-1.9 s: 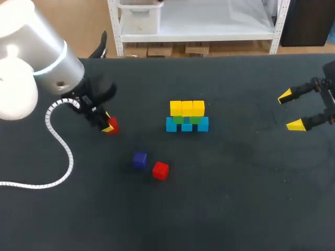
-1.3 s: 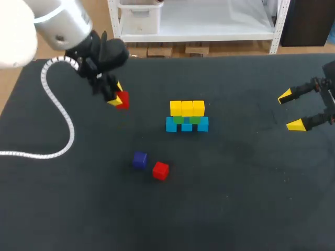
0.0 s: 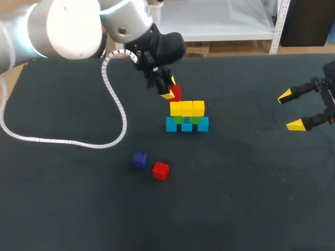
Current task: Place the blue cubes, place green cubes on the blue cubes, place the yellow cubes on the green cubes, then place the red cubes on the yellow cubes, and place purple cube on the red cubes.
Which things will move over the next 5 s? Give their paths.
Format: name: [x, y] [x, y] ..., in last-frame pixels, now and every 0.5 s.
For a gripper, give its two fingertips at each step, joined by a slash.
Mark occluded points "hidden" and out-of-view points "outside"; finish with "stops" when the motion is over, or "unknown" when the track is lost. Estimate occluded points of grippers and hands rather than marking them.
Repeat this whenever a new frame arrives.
red cube: [175, 93] [183, 96] [183, 99] stops
robot's left gripper: [172, 88]/[171, 96] [181, 92]/[180, 100] [181, 94]/[180, 102] [180, 95]/[180, 103] [180, 95]/[180, 103] [180, 95]/[180, 103] [180, 95]/[179, 103] [180, 95]/[179, 103] [180, 94]/[180, 104] [180, 94]/[180, 103] [179, 92]/[179, 102]

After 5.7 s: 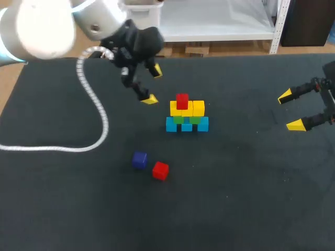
robot's left gripper: [156, 76]/[152, 101] [112, 85]/[106, 111] [79, 94]/[71, 120] stops
robot's right gripper: [287, 126]/[280, 102] [287, 126]/[280, 102] [287, 126]/[280, 102] [296, 115]/[286, 88] [260, 154]/[239, 121] [219, 164]/[190, 139] [191, 173]/[158, 160] [184, 172]/[151, 161] [182, 170]/[152, 159] [180, 171]/[152, 160] [171, 168]/[159, 163]

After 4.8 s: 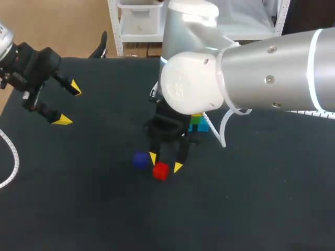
red cube: [161, 171] [167, 161] [172, 151] [191, 133] [206, 113] [203, 104] [200, 99] [198, 99] [197, 98] stops
robot's right gripper: [175, 170]/[155, 162] [170, 166]/[161, 162] [176, 152]/[166, 147] [200, 132]/[192, 125] [216, 113]/[211, 105] [210, 104]/[207, 96] [207, 101]/[205, 93] [204, 100]/[202, 93] [203, 100]/[201, 92] stops

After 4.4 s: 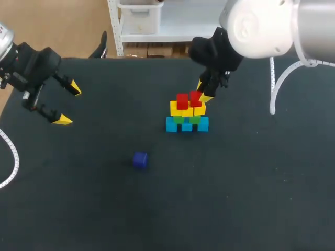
robot's left gripper: [78, 94]/[69, 121] [78, 94]/[69, 121] [78, 94]/[69, 121] [78, 94]/[69, 121] [78, 94]/[69, 121] [78, 94]/[69, 121] [78, 94]/[69, 121] [78, 94]/[69, 121] [78, 94]/[69, 121] [109, 115]/[98, 142] [131, 133]/[124, 161]
robot's right gripper: [202, 100]/[200, 93] [201, 101]/[199, 93] [200, 101]/[198, 94] [200, 101]/[198, 94] [202, 102]/[198, 90] [223, 99]/[217, 76] [273, 111]/[265, 85] [292, 123]/[283, 96] [296, 122]/[285, 95] stops

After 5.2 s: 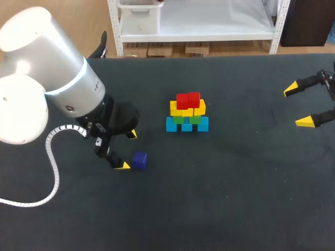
purple cube: [140, 160] [140, 160] [140, 160] [137, 153] [129, 122] [138, 97] [162, 88] [182, 87] [185, 89] [188, 90] [190, 91]
robot's left gripper: [133, 137]/[127, 166] [140, 142]/[133, 170] [142, 145]/[137, 166] [137, 145]/[135, 154] [125, 110]/[124, 119] [138, 88]/[137, 97] [162, 78]/[161, 87] [185, 79]/[185, 89] [193, 80]/[193, 89] [191, 81]/[192, 89] [188, 83]/[189, 92]

